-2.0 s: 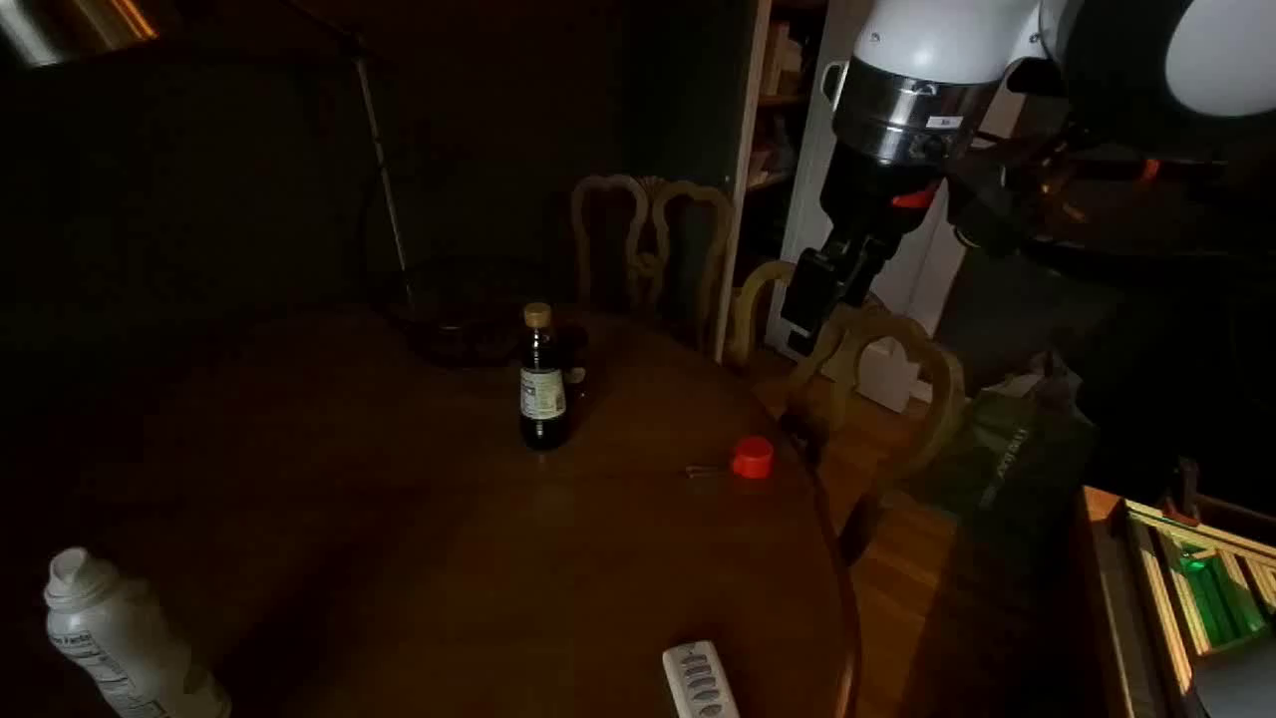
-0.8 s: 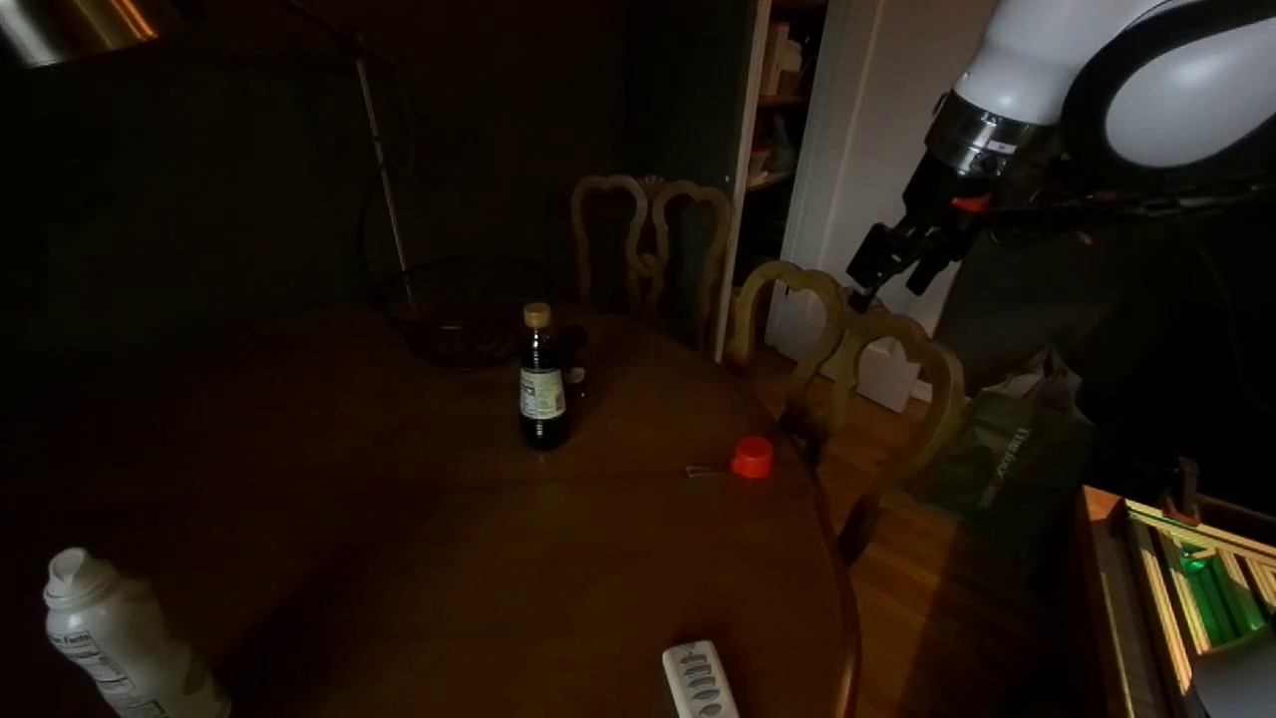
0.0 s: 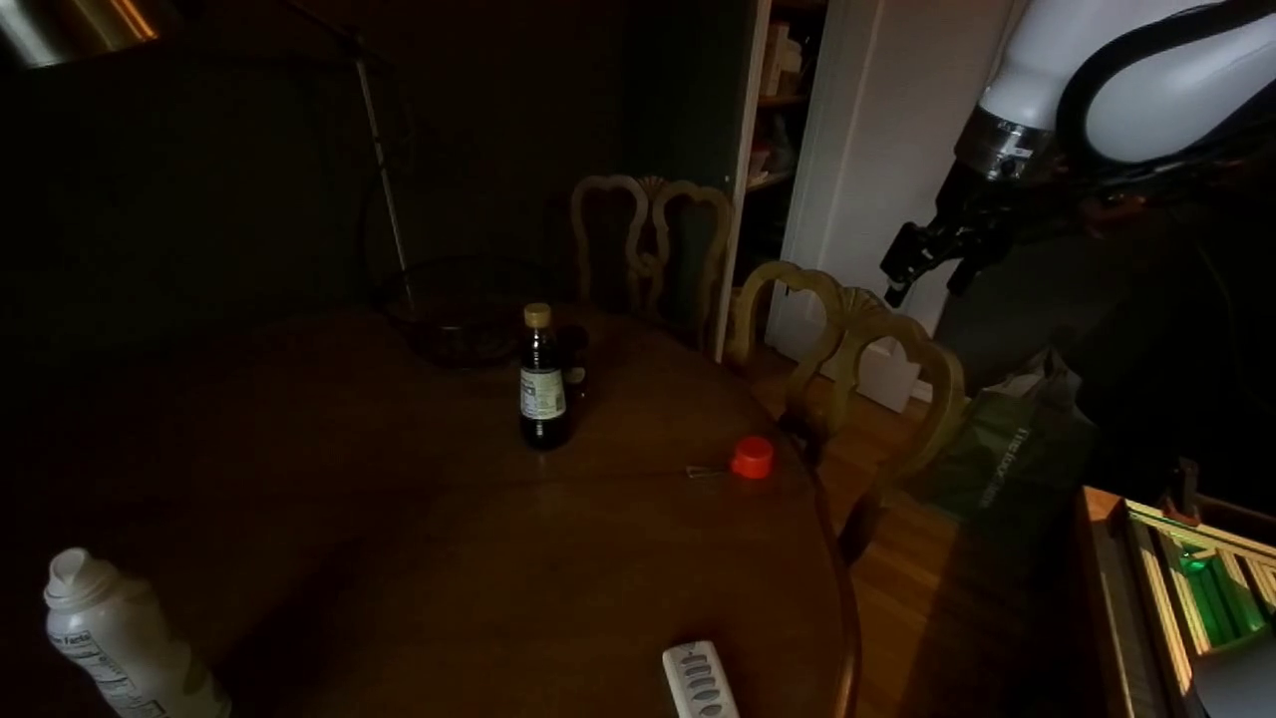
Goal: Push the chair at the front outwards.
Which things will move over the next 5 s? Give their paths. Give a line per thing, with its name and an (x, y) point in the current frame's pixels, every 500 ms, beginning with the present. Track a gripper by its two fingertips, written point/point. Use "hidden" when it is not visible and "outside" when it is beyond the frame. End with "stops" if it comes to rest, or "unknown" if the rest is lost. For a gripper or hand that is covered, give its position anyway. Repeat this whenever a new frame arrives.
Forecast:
wooden chair with carved back: (839, 399) (839, 399) (839, 399) (839, 399) (841, 399) (849, 401) (860, 406) (866, 408) (878, 415) (888, 421) (893, 424)
gripper: (951, 292)/(894, 304) (963, 318)/(905, 327) (978, 342)/(920, 346) (954, 356)/(917, 358) (939, 362)/(922, 363) (950, 353)/(934, 356) (968, 346)/(952, 350) (974, 344)/(958, 348) (989, 343)/(973, 346) (1001, 343)/(985, 345) (1011, 338)/(994, 341)

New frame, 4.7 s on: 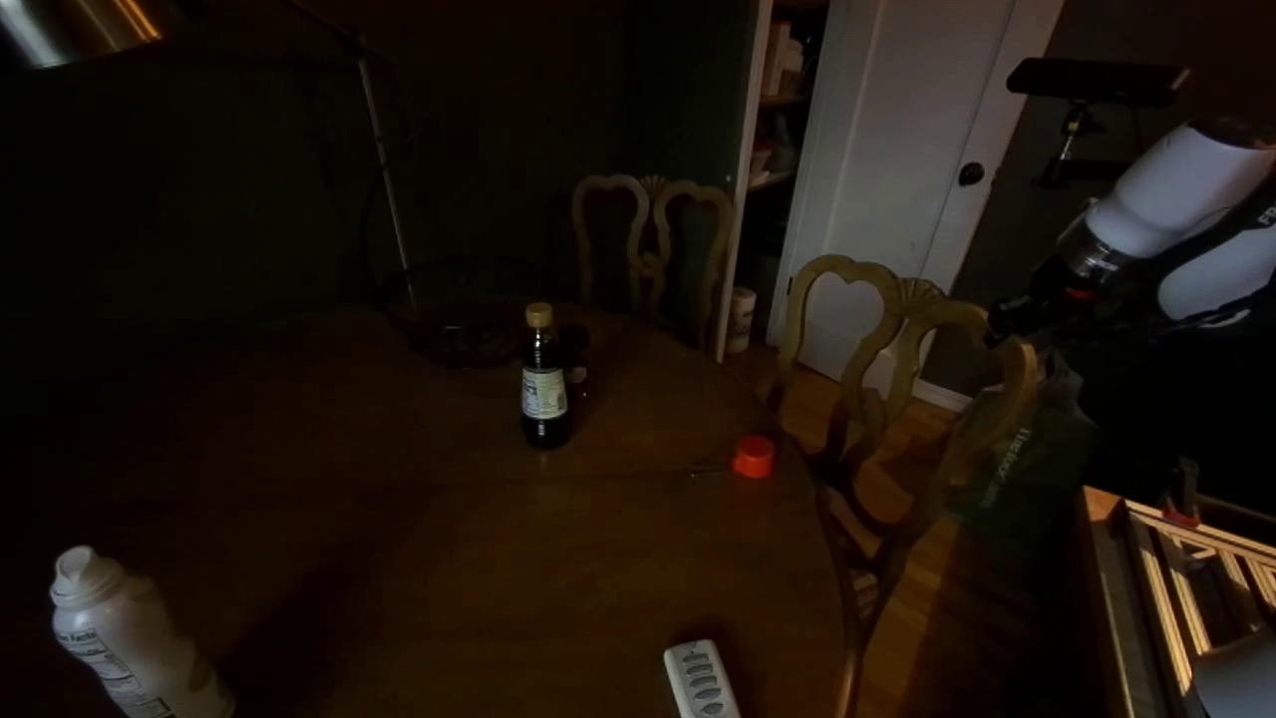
gripper: (1006, 341)/(990, 344) (1010, 338)/(994, 341) (1015, 335)/(998, 338) (1017, 332)/(1000, 336) (1014, 331)/(996, 335) (1014, 331)/(996, 335) (1014, 331)/(996, 336) (1015, 332)/(996, 337) (1020, 333)/(991, 341) (1021, 329)/(971, 344) (1042, 338)/(990, 356)

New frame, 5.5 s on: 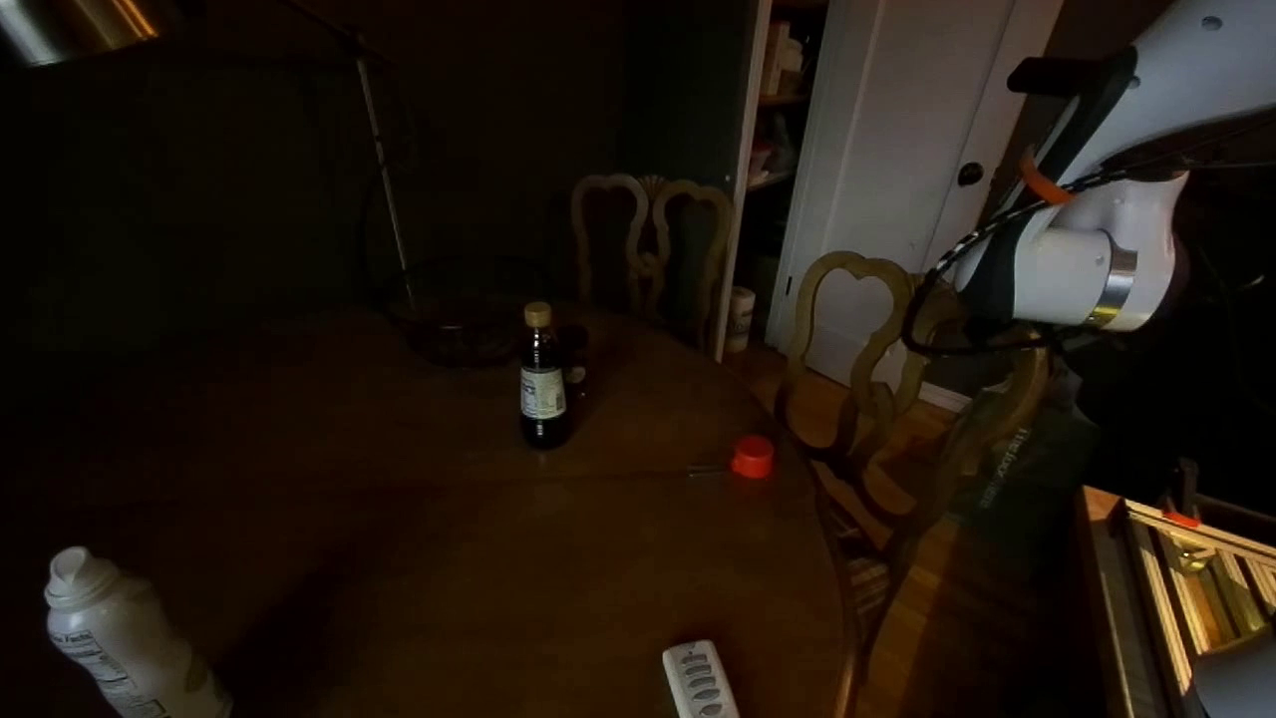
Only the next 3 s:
gripper: (1029, 326)/(976, 347) (1015, 327)/(961, 352) (989, 343)/(939, 373) (992, 375)/(942, 403) (1040, 380)/(985, 406) (1117, 292)/(1062, 306) (1115, 295)/(1063, 307)

